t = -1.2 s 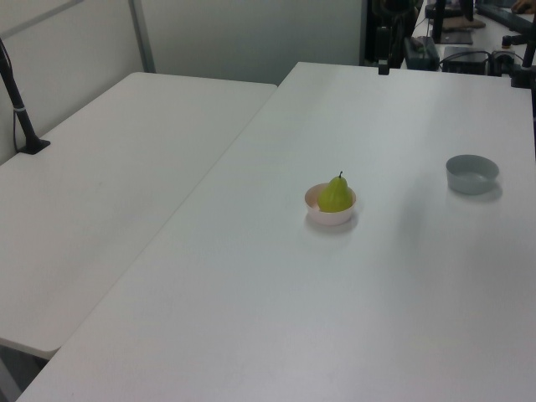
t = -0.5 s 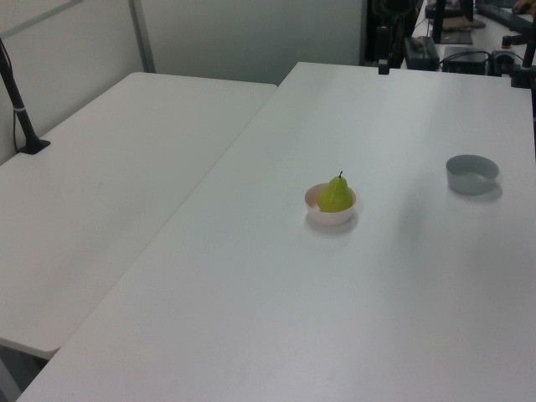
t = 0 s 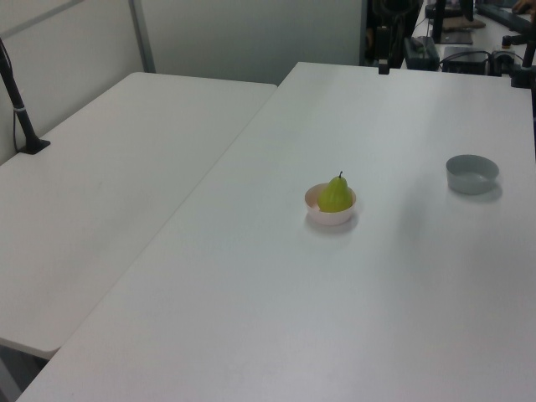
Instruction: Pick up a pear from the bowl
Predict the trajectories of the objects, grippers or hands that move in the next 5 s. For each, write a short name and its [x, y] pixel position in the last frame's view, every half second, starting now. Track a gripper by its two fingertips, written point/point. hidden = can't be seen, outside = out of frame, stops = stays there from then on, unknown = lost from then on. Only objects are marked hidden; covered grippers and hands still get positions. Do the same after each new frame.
gripper: [394, 57]/[385, 74] [387, 69]/[380, 87] [371, 90]/[367, 109] [351, 119]/[347, 138] [339, 153]/[334, 174] [340, 172]/[336, 196] [342, 179]/[338, 203] [338, 186]/[335, 204] [336, 186]/[334, 201] [336, 185]/[333, 200] [334, 180]/[332, 193]

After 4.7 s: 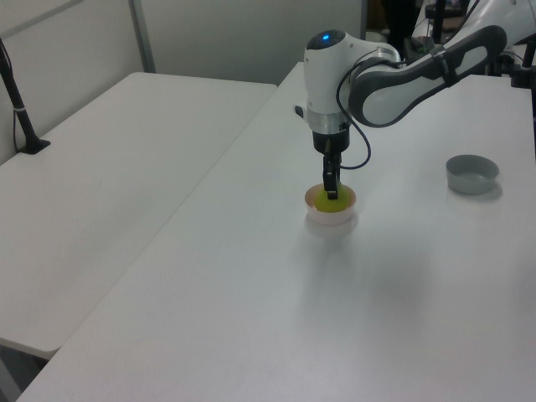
green pear: [332, 196] [331, 194] [333, 178] [338, 154] [348, 125] [364, 98] [358, 116] [358, 138] stops
gripper: [335, 184]/[333, 198] [334, 180]/[332, 192] [336, 168]/[334, 181] [343, 131]/[341, 142] [352, 111]/[350, 122] [372, 82]/[370, 91] [361, 104]/[359, 114] [362, 126]/[360, 135] [362, 126]/[359, 137] [359, 108]/[354, 127] [358, 100]/[351, 120]

